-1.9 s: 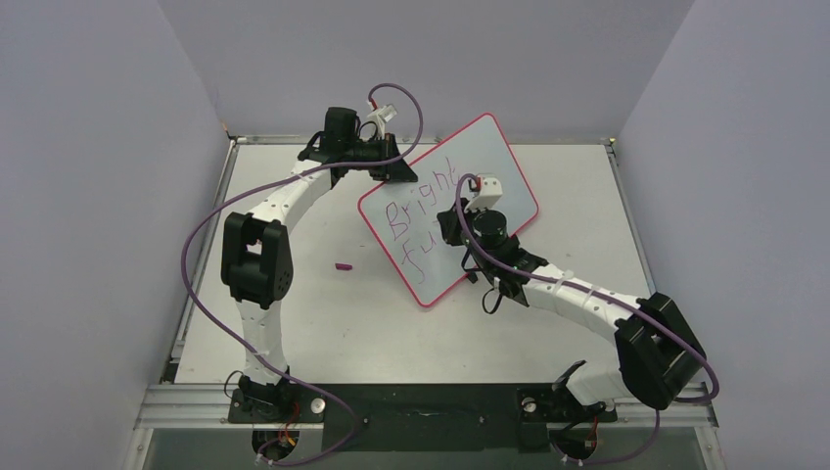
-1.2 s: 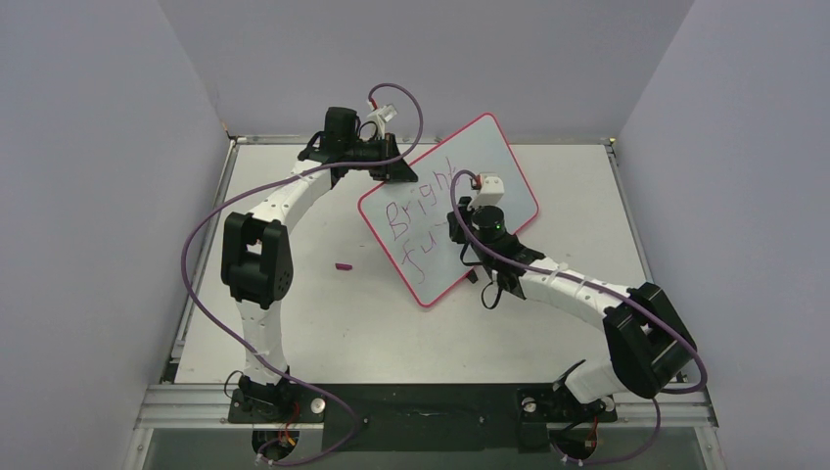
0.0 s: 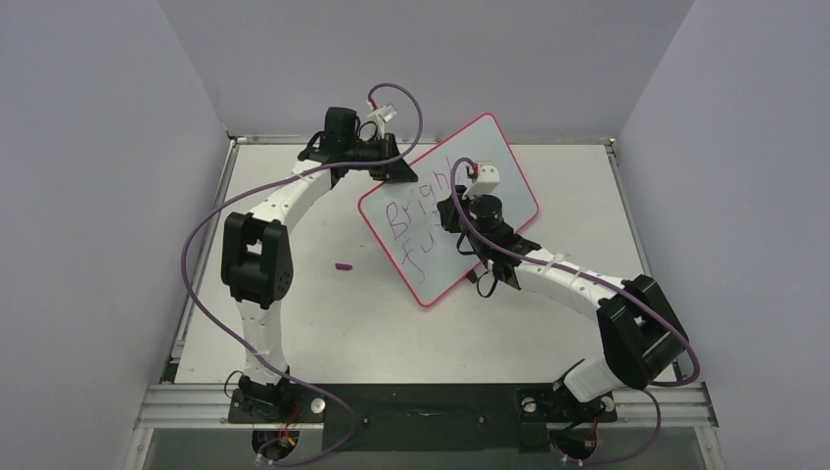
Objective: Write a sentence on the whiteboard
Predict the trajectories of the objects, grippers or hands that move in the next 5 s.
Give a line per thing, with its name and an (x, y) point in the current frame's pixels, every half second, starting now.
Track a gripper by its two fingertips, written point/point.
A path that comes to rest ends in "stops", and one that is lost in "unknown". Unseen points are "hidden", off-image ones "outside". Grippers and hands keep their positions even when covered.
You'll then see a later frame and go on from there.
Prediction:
robot's right gripper: (439, 204)/(442, 204) (441, 219)/(444, 219) (447, 235)/(450, 235) (449, 222)/(452, 222) (446, 204)/(450, 204) (447, 210)/(450, 209) (452, 221)/(455, 221) (457, 221)/(460, 221) (454, 204)/(457, 204) (453, 202)/(456, 202) (460, 219)/(463, 219)

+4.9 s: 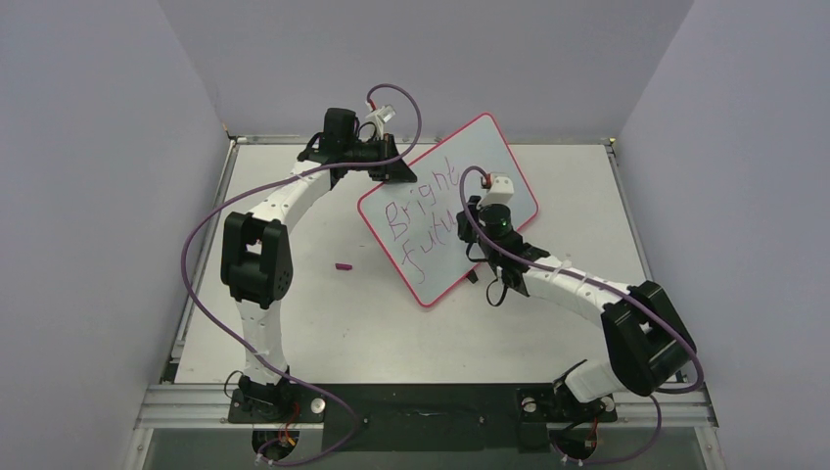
robot's right gripper: (459, 216)/(462, 216) (464, 221)/(467, 221) (459, 199)/(462, 199) (458, 198)/(461, 198) (461, 203)/(464, 203) (466, 215)/(469, 215) (466, 215)/(469, 215) (463, 196)/(466, 196) (462, 195)/(465, 195) (465, 192)/(468, 192) (477, 194)/(480, 194)

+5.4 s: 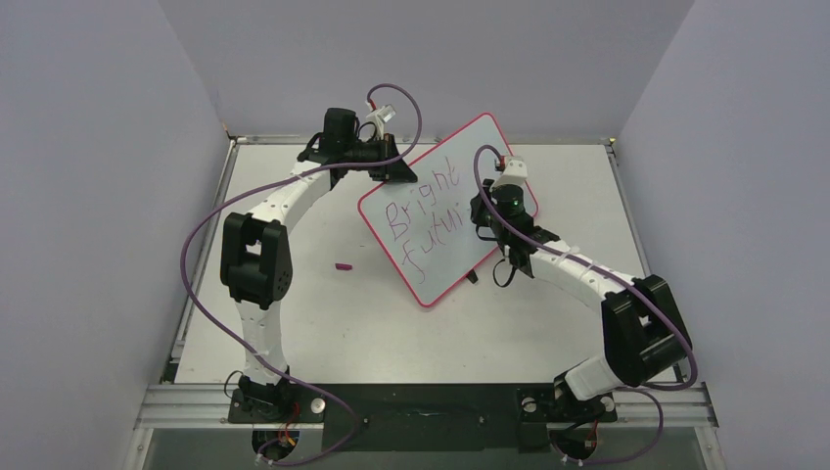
robot's right gripper: (474, 201)/(477, 201) (478, 199)/(482, 199) (480, 192)/(483, 193) (476, 193)/(479, 193) (472, 202)/(475, 203) (475, 206)/(479, 207) (483, 207)/(486, 208) (484, 204)/(487, 205) (496, 195)/(500, 196) (508, 213)/(512, 214) (498, 233)/(501, 233)

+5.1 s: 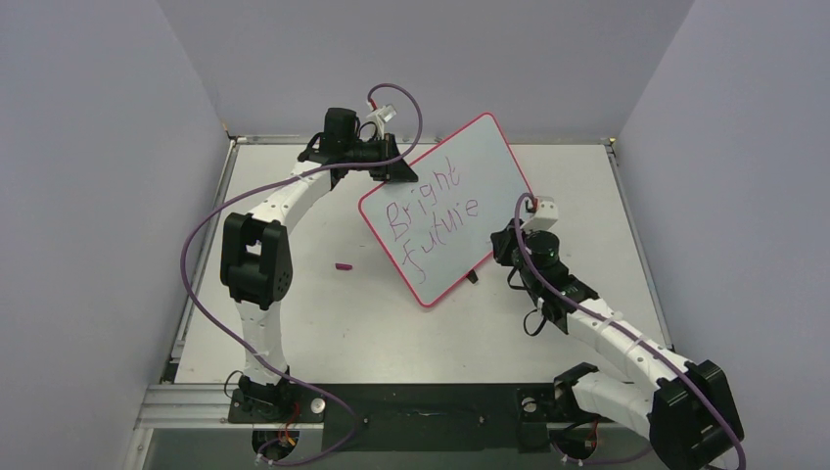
robot's right gripper: (493, 235)/(497, 235) (470, 244)/(473, 244) (462, 246)/(465, 245) (460, 248)/(463, 247) (457, 251)/(459, 250) (457, 254)/(460, 253) (470, 255)/(474, 254) (460, 257)/(463, 256) (449, 264)/(452, 263) (443, 264)/(446, 263) (437, 270)/(440, 269)

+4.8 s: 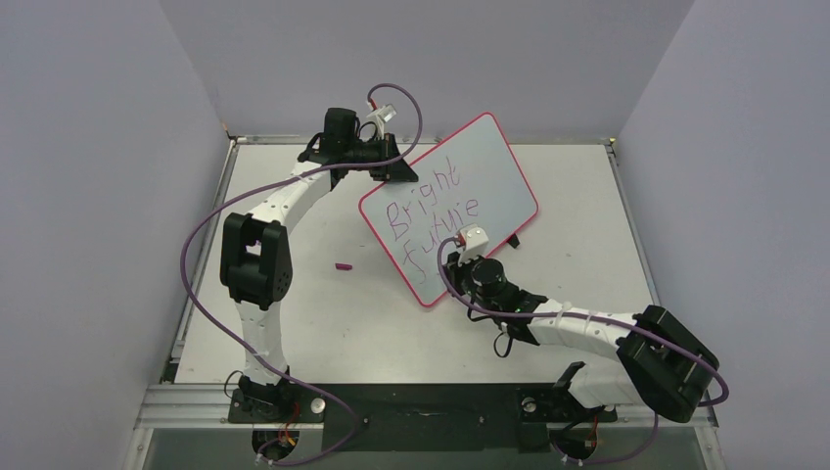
robot's right gripper: (440, 267)/(443, 266) (427, 279)/(430, 277) (440, 282)/(443, 281) (450, 273)/(454, 272) (459, 260)/(463, 259) (453, 258)/(457, 257) (447, 258)/(451, 258) (446, 264)/(449, 264) (452, 267)/(456, 266) stops

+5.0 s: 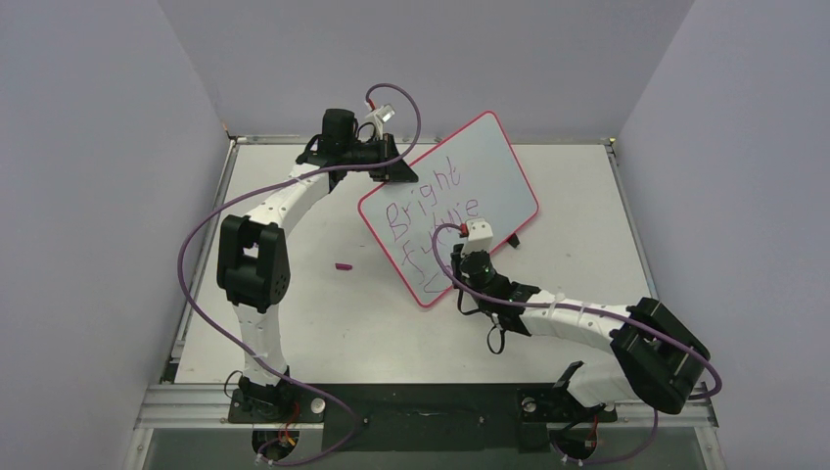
robot's right gripper: (454, 261)/(457, 261) (457, 262)/(460, 262) (461, 234)/(464, 234) (456, 238)/(460, 237) (461, 247)/(464, 247) (469, 251)/(473, 251) (469, 235)/(472, 235) (466, 229)/(469, 229) (467, 235)/(470, 235) (472, 249)/(476, 249) (473, 242)/(477, 242)

